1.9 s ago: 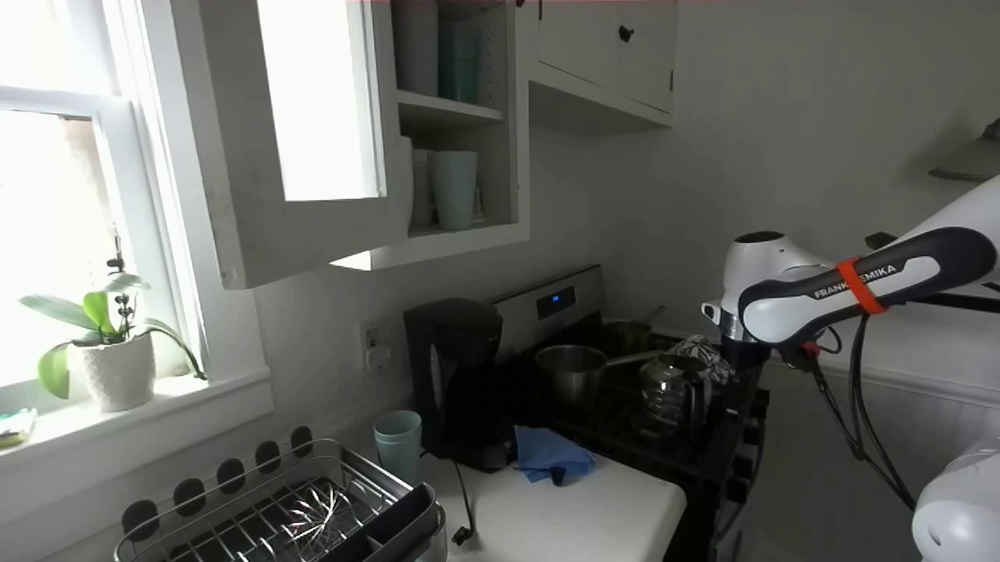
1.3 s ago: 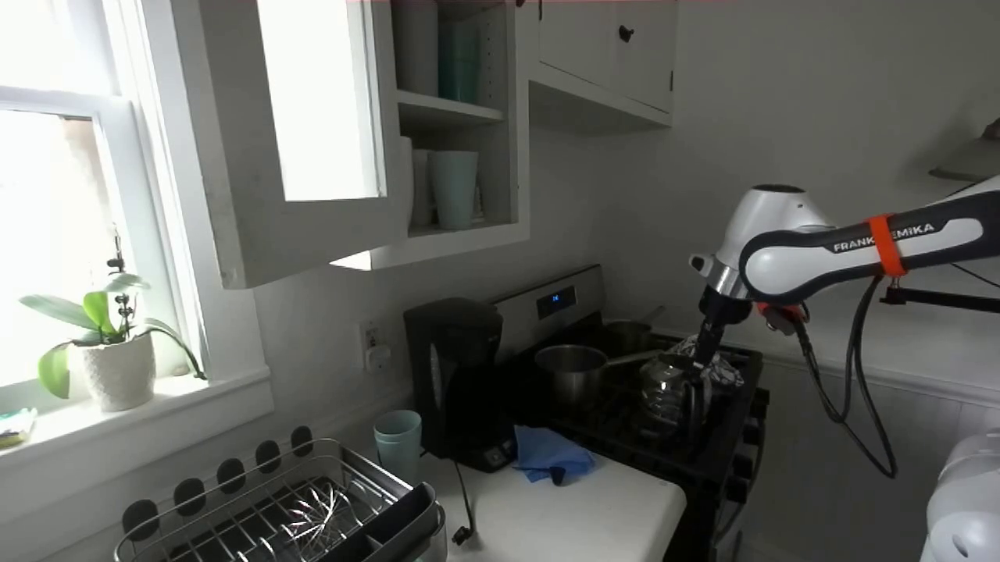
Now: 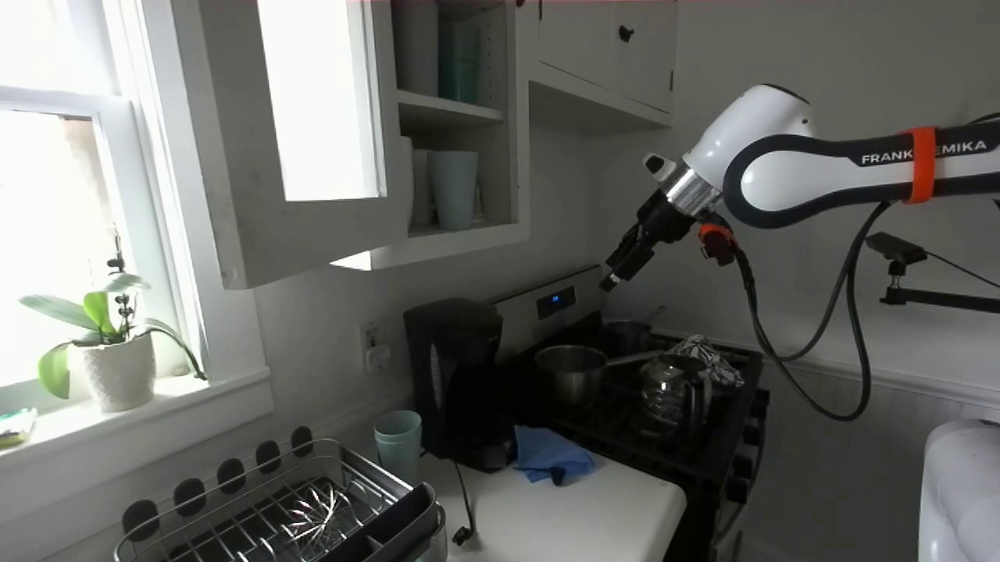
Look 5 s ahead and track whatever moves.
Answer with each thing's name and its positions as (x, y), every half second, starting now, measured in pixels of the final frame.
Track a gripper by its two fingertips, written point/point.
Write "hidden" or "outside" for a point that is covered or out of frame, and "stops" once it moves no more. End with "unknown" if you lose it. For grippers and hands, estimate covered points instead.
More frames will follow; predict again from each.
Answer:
gripper: (609, 267)/(602, 288) (583, 219)/(571, 223) (562, 192)/(539, 176) (555, 192)/(530, 175) (569, 205)/(538, 185) (569, 194)/(535, 172) (556, 175)/(521, 155) (553, 172)/(518, 151) (543, 172)/(507, 148) (528, 179)/(491, 152) (508, 172)/(471, 144)

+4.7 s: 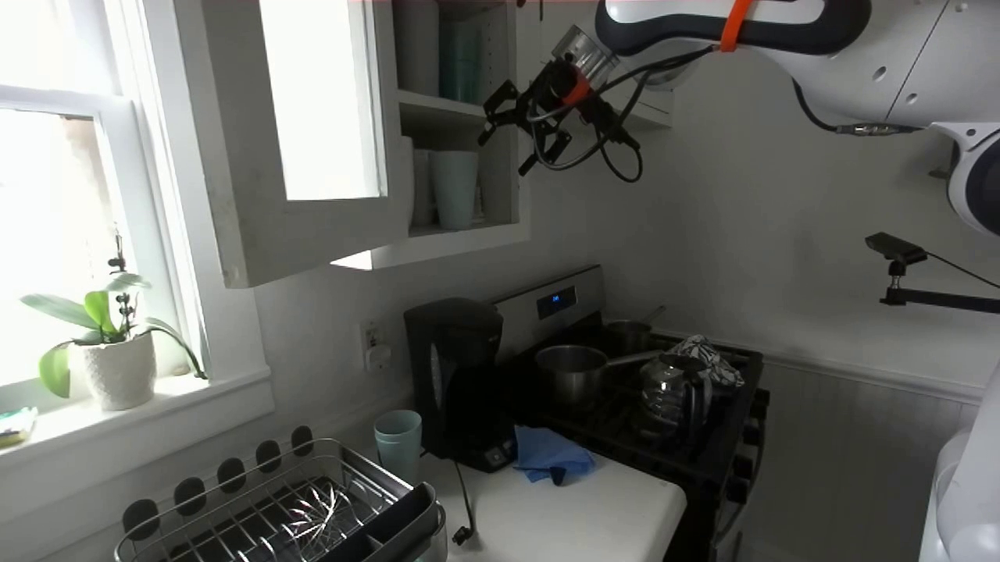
light blue plastic cup: (455, 189) (455, 189) (455, 189) (456, 187) (477, 165) (497, 143) (522, 132) (557, 153) (587, 173) (592, 173) (589, 192)
gripper: (519, 174)/(481, 146) (499, 173)/(462, 145) (492, 180)/(455, 152) (485, 181)/(462, 165) (481, 176)/(479, 174) (495, 155)/(493, 154) (544, 122)/(542, 119) (581, 140)/(579, 139) (596, 171)/(595, 169) (601, 171)/(600, 169) (600, 183)/(599, 182)

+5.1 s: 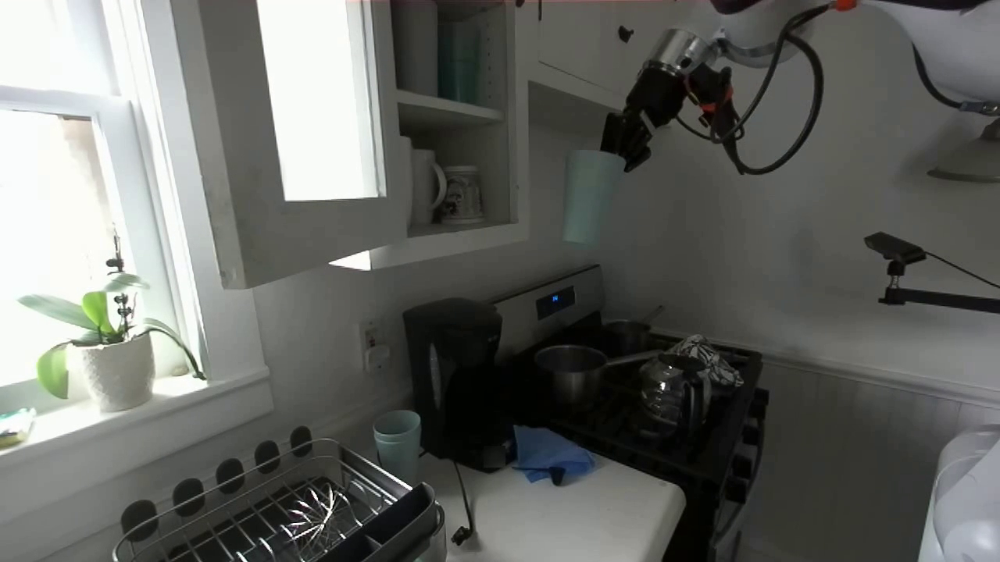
light blue plastic cup: (589, 195) (579, 272) (582, 331) (603, 370) (624, 409) (631, 433) (629, 443) (627, 452) stops
gripper: (600, 190)/(598, 189) (586, 259)/(584, 258) (587, 324)/(585, 324) (614, 380)/(612, 380) (641, 403)/(639, 403) (641, 407)/(639, 408) (636, 424)/(635, 425) (638, 433)/(636, 433) (636, 433)/(631, 435) (645, 427)/(623, 433) (656, 404)/(626, 414)

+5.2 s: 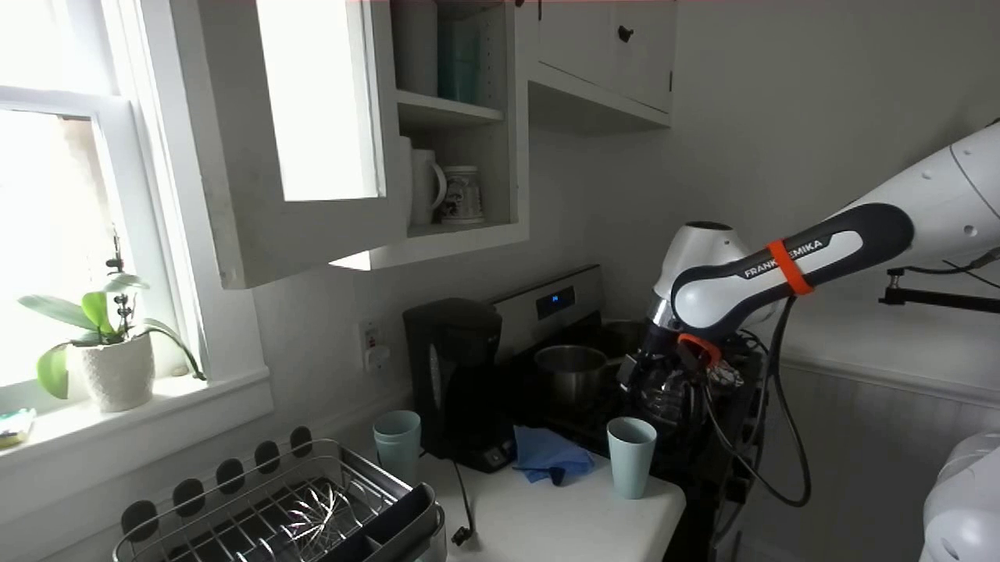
gripper: (654, 388)/(625, 399) (622, 364)/(592, 367) (577, 377)/(544, 369) (567, 385)/(532, 376) (567, 386)/(532, 377) (543, 401)/(507, 388) (504, 424)/(465, 410) (475, 430)/(436, 413) (468, 426)/(429, 409) (468, 428)/(429, 411) (460, 434)/(422, 416)

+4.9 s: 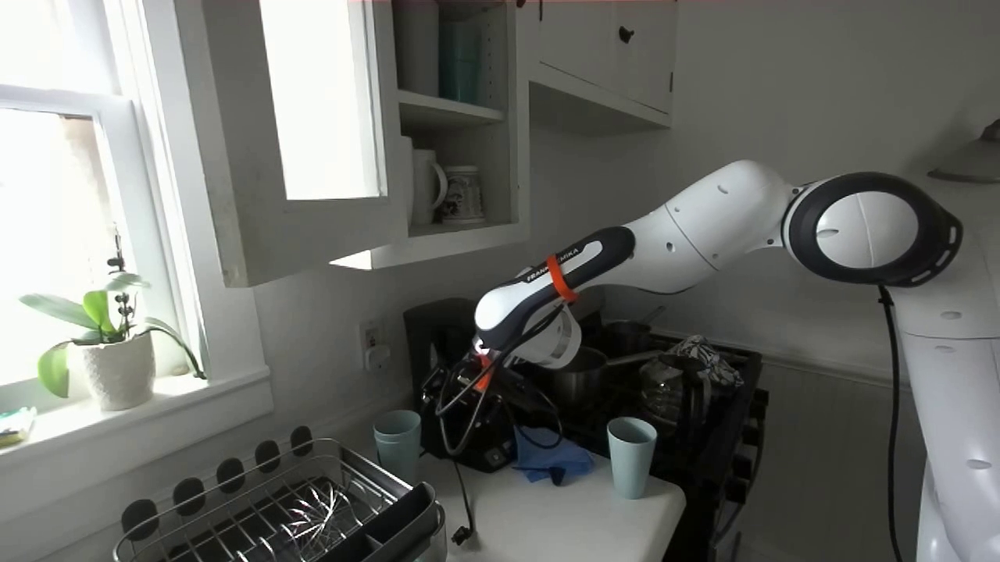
stacked light blue cups: (398, 448) (398, 448) (398, 448) (398, 448) (405, 446) (412, 448) (426, 440) (437, 437) (442, 445) (463, 433) (473, 429)
gripper: (463, 433)/(424, 415) (451, 438)/(412, 419) (444, 444)/(405, 425) (435, 450)/(408, 438) (429, 448)/(423, 446) (434, 448)/(431, 448) (457, 435)/(454, 435) (460, 428)/(457, 428) (463, 438)/(460, 438) (489, 421)/(486, 422) (497, 424)/(494, 424)

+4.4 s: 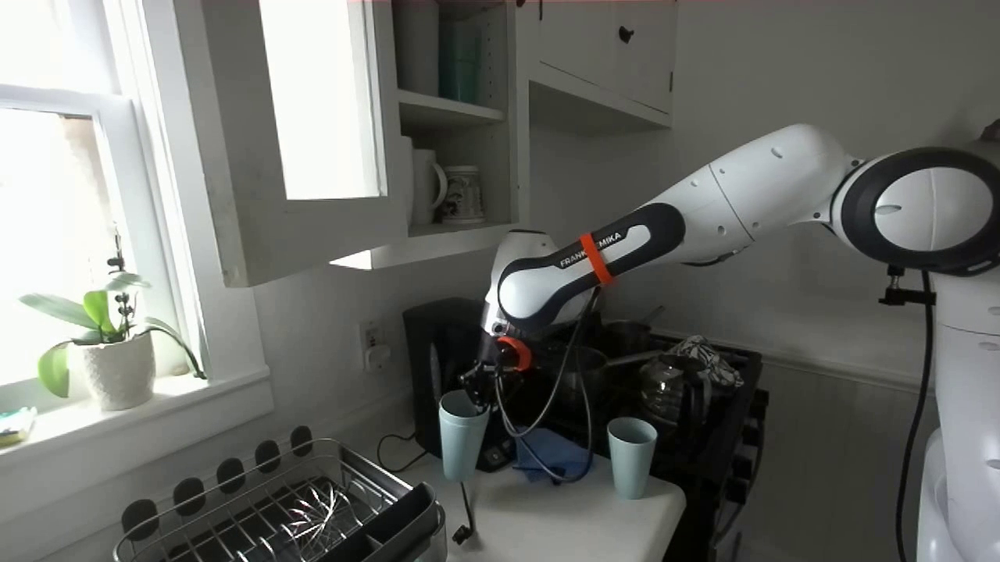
stacked light blue cups: (461, 434) (471, 429) (480, 425) (506, 404) (534, 373) (533, 378) (539, 350) (547, 306) (553, 270) (554, 262) (568, 226)
gripper: (484, 423)/(481, 423) (497, 424)/(494, 424) (500, 418)/(497, 418) (523, 390)/(521, 391) (552, 358)/(550, 359) (552, 363)/(549, 364) (550, 341)/(548, 342) (563, 293)/(561, 294) (568, 250)/(566, 251) (568, 249)/(566, 249) (583, 217)/(582, 216)

